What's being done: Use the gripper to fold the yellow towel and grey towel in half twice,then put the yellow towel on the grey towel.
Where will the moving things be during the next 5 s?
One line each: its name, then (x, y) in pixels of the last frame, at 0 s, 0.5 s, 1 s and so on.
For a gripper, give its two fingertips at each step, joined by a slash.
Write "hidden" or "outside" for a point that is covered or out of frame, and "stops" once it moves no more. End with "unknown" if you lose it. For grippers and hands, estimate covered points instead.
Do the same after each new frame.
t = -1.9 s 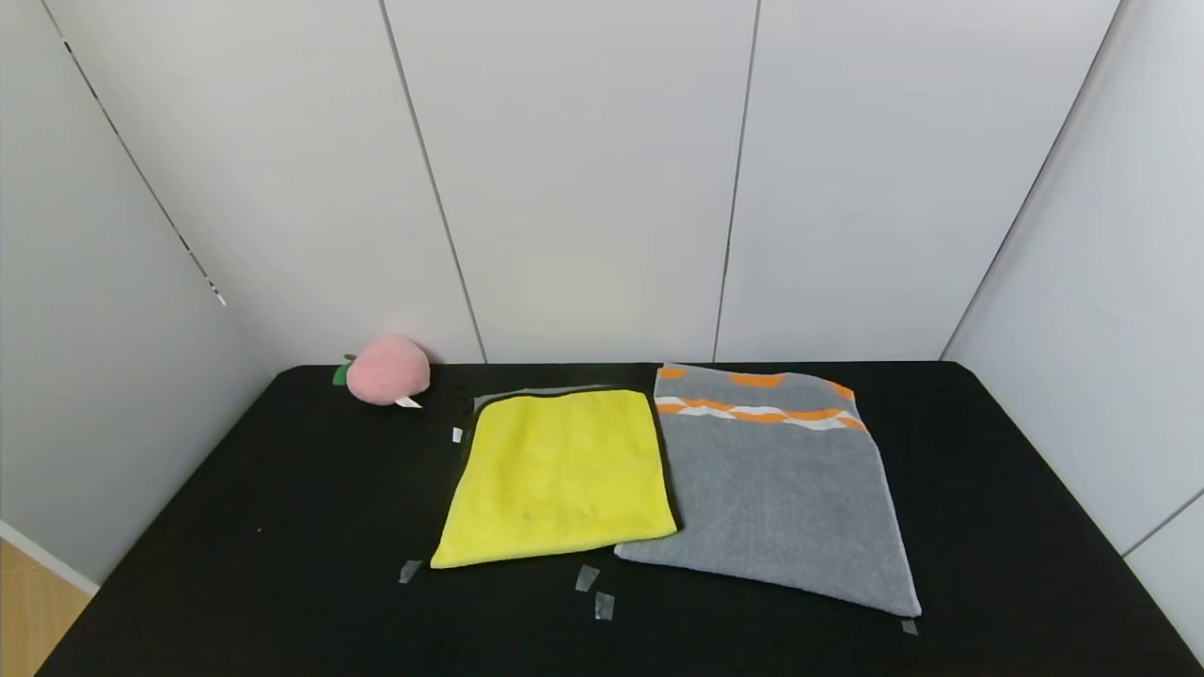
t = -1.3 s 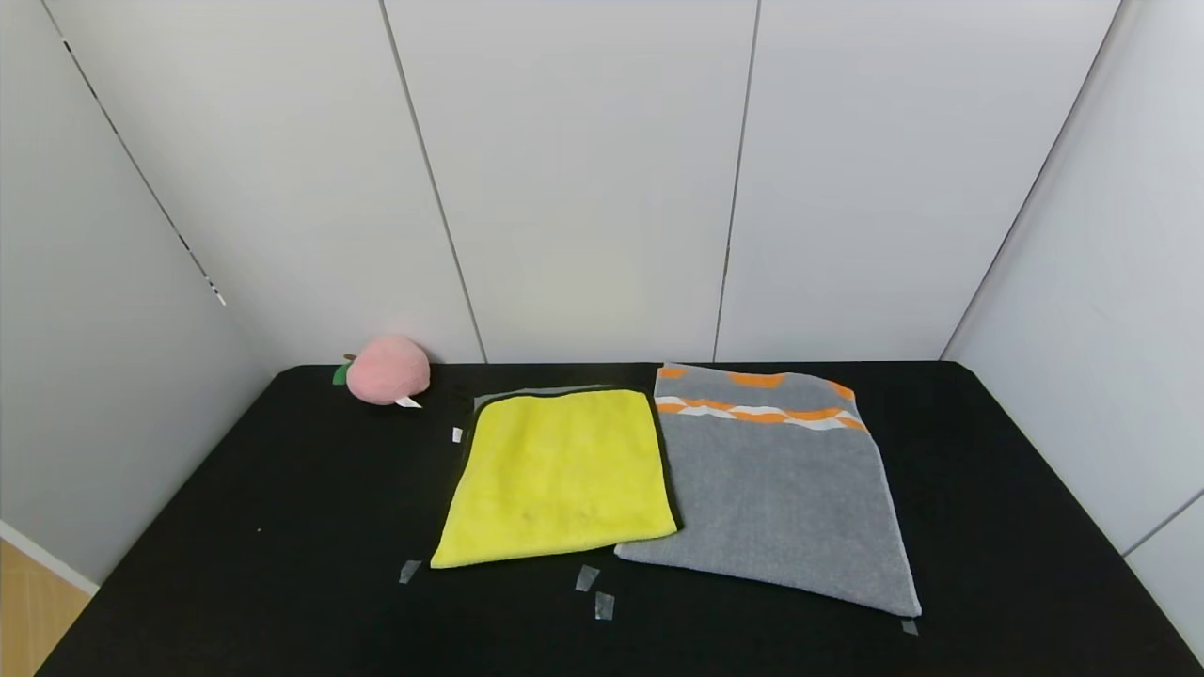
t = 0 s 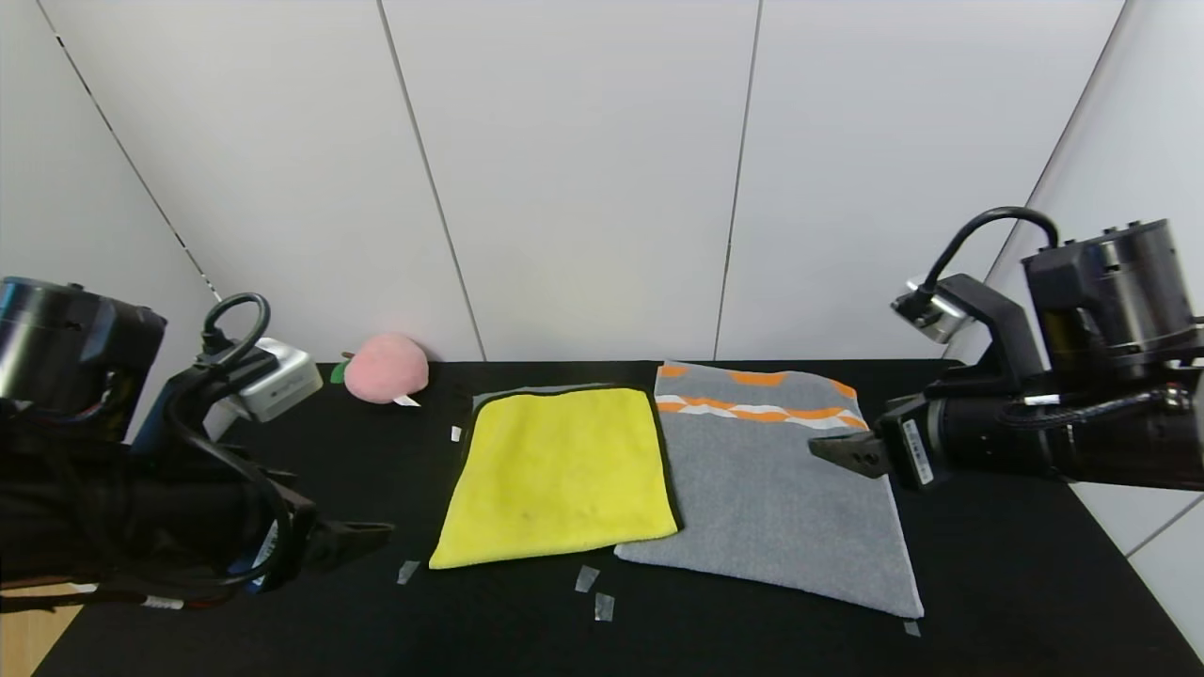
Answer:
robot's left gripper: (293, 479)/(385, 526) (347, 499)/(421, 552) (391, 515)/(455, 567) (404, 532)/(464, 578) (416, 534)/(475, 576) (423, 533)/(476, 569) (448, 548)/(453, 552) (448, 542)/(451, 544) (446, 517)/(450, 519) (442, 505)/(445, 507) (440, 502)/(443, 503)
robot's right gripper: (811, 444)/(886, 408) (743, 488)/(812, 443) (692, 506)/(759, 458) (670, 515)/(735, 467) (663, 520)/(727, 471) (659, 522)/(723, 475) (656, 525)/(720, 478) (646, 531)/(708, 483) (639, 547)/(700, 495) (624, 549)/(684, 497) (616, 542)/(671, 497)

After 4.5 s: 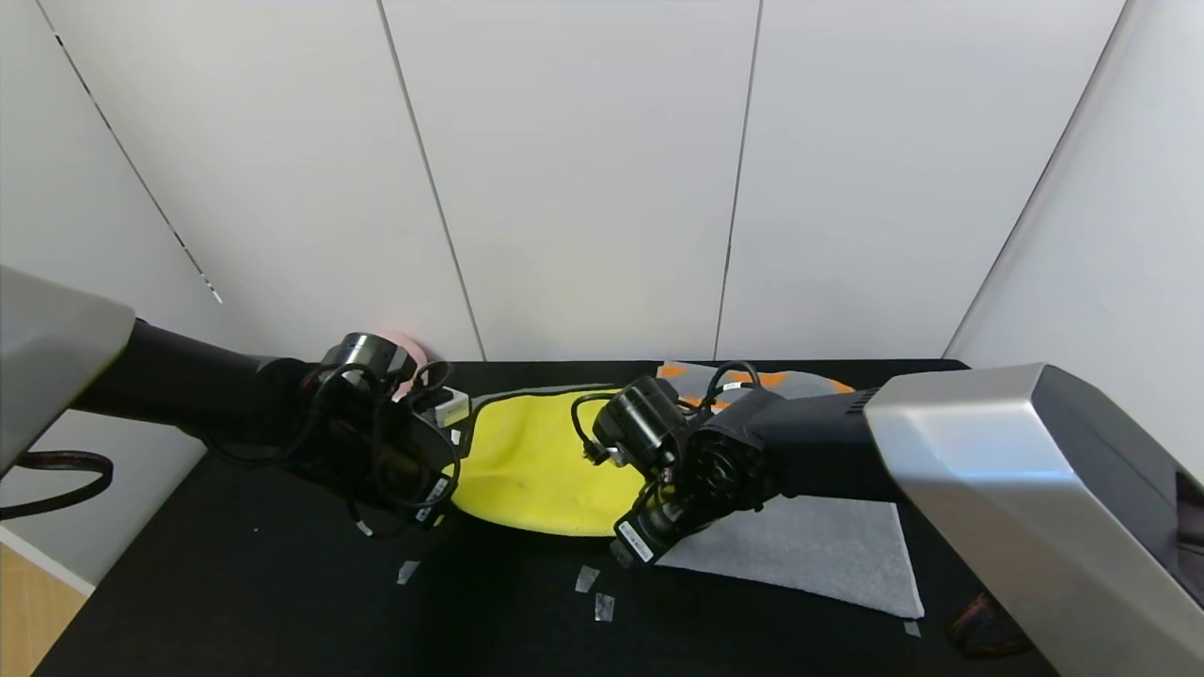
robot's right gripper: (625, 550)/(685, 498) (615, 543)/(672, 495) (636, 525)/(654, 511) (641, 518)/(645, 515) (632, 513)/(636, 510) (626, 500)/(630, 497) (628, 500)/(634, 496) (609, 511)/(651, 487) (603, 519)/(659, 487) (609, 515)/(650, 492) (627, 502)/(632, 499)

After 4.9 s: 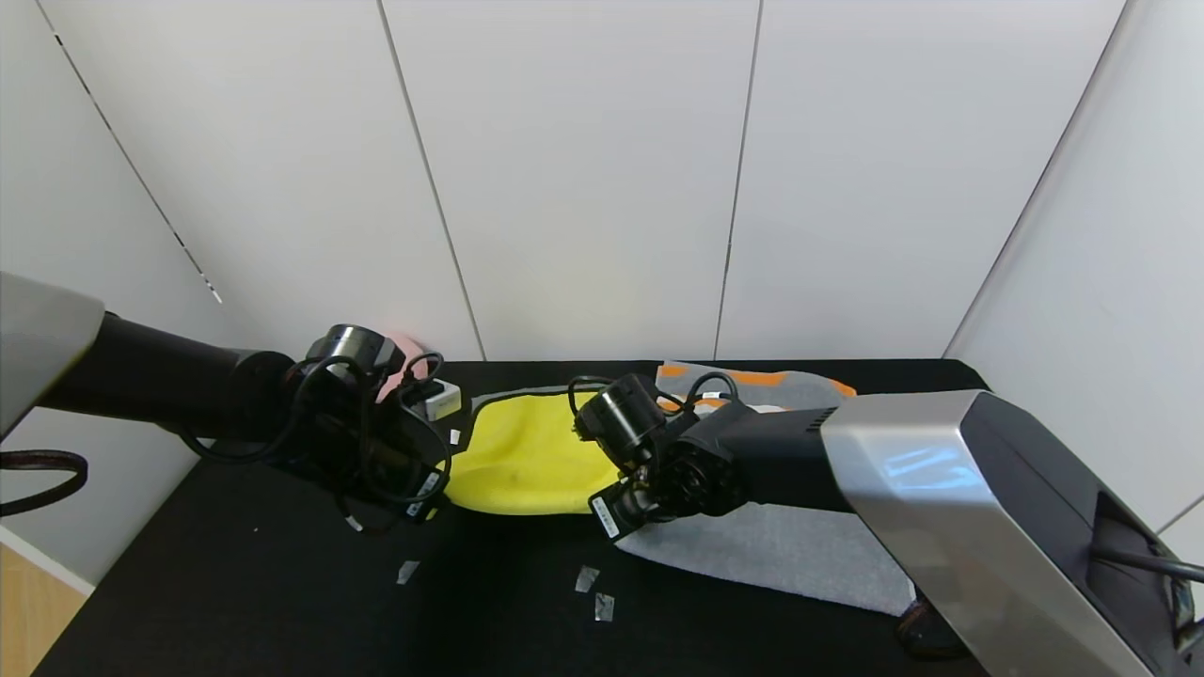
yellow towel: (557, 453) (554, 452) (543, 467) (526, 496) (514, 516) (508, 522) (508, 513) (512, 509) (516, 506) stops
robot's left gripper: (436, 500)/(439, 501) (431, 497)/(435, 499) (408, 518)/(412, 520) (367, 549)/(371, 551) (331, 586)/(335, 588) (338, 547)/(342, 549) (353, 531)/(357, 532) (379, 504)/(383, 504) (383, 507)/(404, 507) (365, 501)/(421, 502) (357, 498)/(426, 500)
robot's right gripper: (627, 502)/(632, 499) (627, 500)/(632, 498) (632, 508)/(637, 505) (648, 542)/(653, 539) (661, 570)/(666, 566) (644, 529)/(650, 525) (630, 469)/(636, 466) (622, 452)/(627, 450) (612, 460)/(631, 453) (596, 463)/(647, 444) (597, 471)/(660, 452)

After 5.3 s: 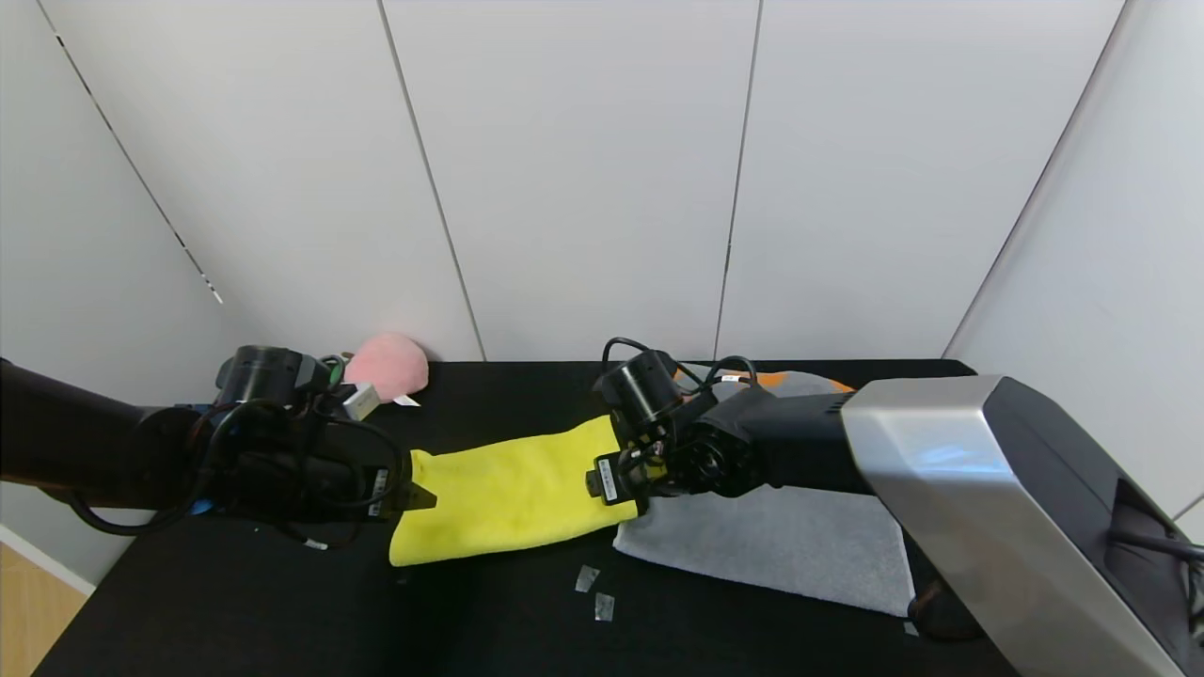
yellow towel: (515, 495) (515, 495) (515, 495) (523, 494) (560, 491) (557, 494) (548, 497) (539, 500) (530, 500) stops
robot's left gripper: (354, 499)/(427, 501) (352, 502)/(428, 504) (351, 503)/(428, 504) (348, 500)/(426, 502) (341, 496)/(420, 497) (337, 491)/(417, 492) (330, 491)/(411, 493) (322, 502)/(404, 504) stops
robot's right gripper: (595, 483)/(661, 467) (592, 492)/(651, 480) (619, 490)/(624, 489) (631, 486)/(635, 485) (665, 466)/(670, 465) (666, 450)/(671, 448) (587, 452)/(591, 450) (519, 487)/(524, 484) (478, 510)/(505, 497) (425, 510)/(493, 486) (429, 519)/(513, 486)

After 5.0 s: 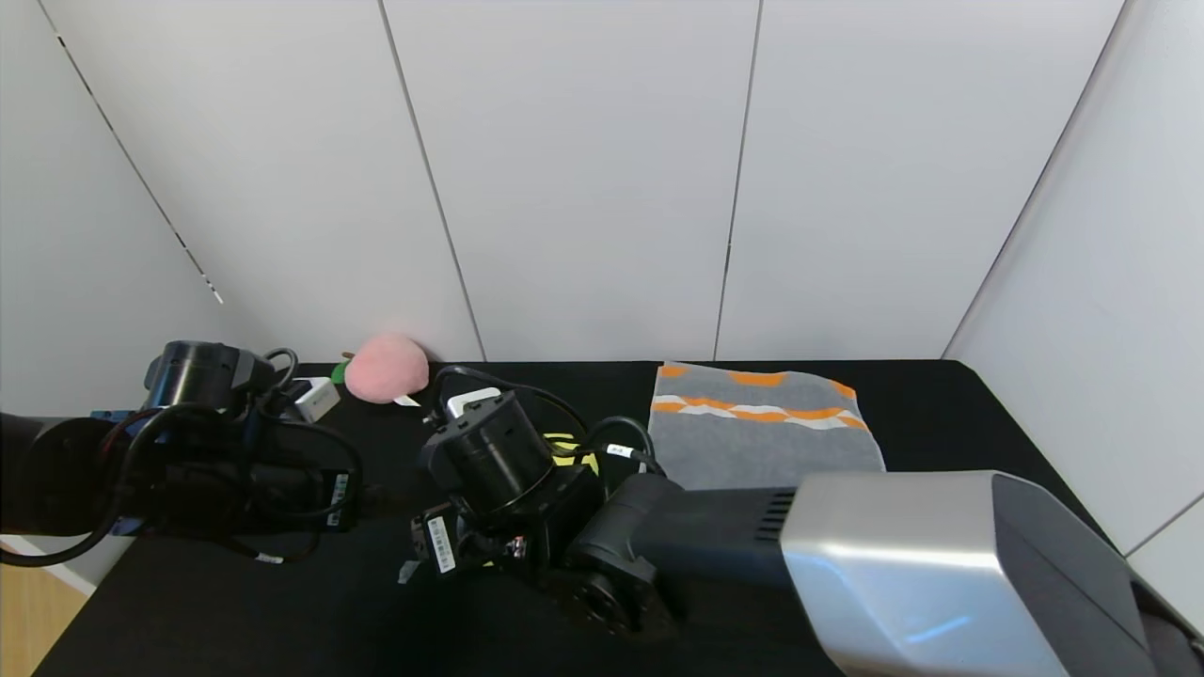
robot's left gripper: (318, 502)/(402, 503) (339, 491)/(421, 498) (435, 475)/(513, 502) (528, 462)/(595, 516) (575, 468)/(629, 532) (594, 494)/(642, 561) (615, 504)/(660, 570) (620, 506)/(665, 572) (619, 507)/(663, 571) (626, 511)/(659, 556) (640, 533)/(643, 537)
robot's right gripper: (429, 519)/(513, 486) (499, 508)/(582, 473) (643, 489)/(720, 458) (782, 505)/(856, 473) (873, 529)/(941, 496) (893, 567)/(961, 535) (891, 587)/(957, 555) (882, 598)/(948, 565) (866, 616)/(932, 581) (869, 613)/(916, 589) (890, 601)/(895, 598)

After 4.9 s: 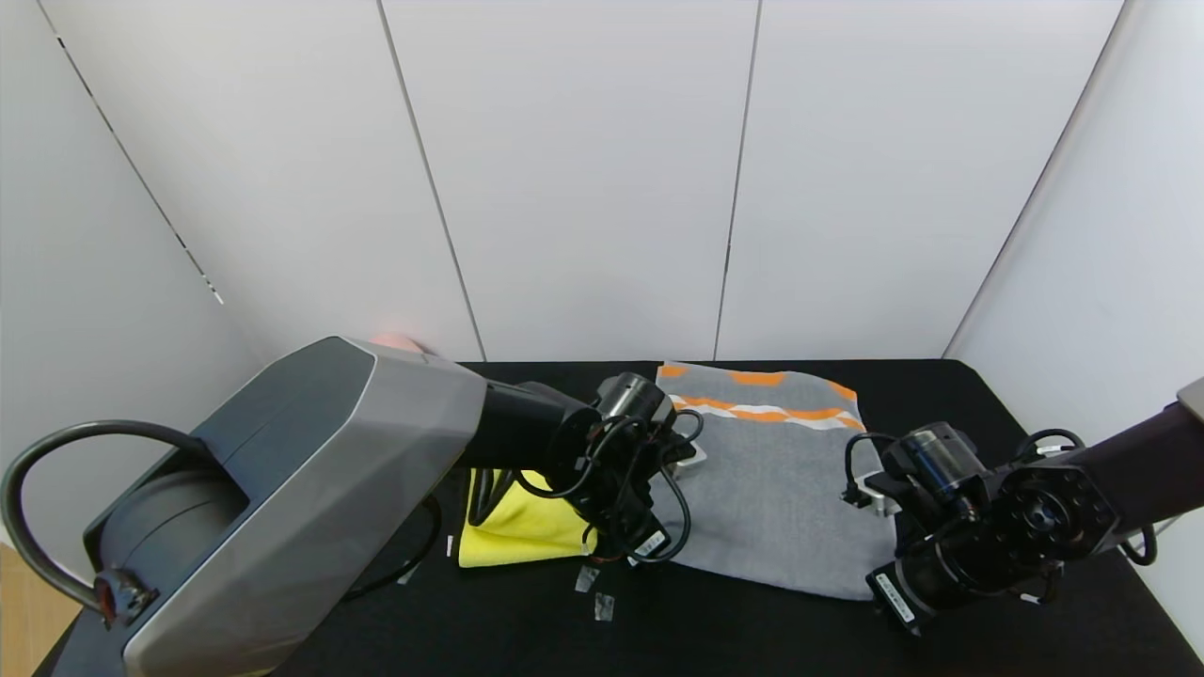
grey towel with orange stripes: (769, 485) (768, 488) (768, 495) (768, 520) (771, 525) (762, 495) (760, 488) stops
robot's left gripper: (640, 532)/(643, 536) (635, 540)/(638, 543) (623, 555)/(625, 559) (605, 598)/(608, 603) (604, 563)/(607, 568) (634, 480)/(637, 483) (648, 430)/(651, 433) (656, 420)/(659, 422) (654, 405)/(663, 408) (635, 401)/(679, 416) (624, 399)/(683, 420)
robot's right gripper: (887, 602)/(897, 597) (890, 597)/(894, 594) (904, 610)/(909, 608) (933, 650)/(937, 646) (944, 621)/(949, 618) (929, 543)/(934, 541) (900, 488)/(905, 487) (870, 477)/(874, 477) (859, 477)/(869, 476) (842, 472)/(887, 469) (837, 483)/(897, 485)

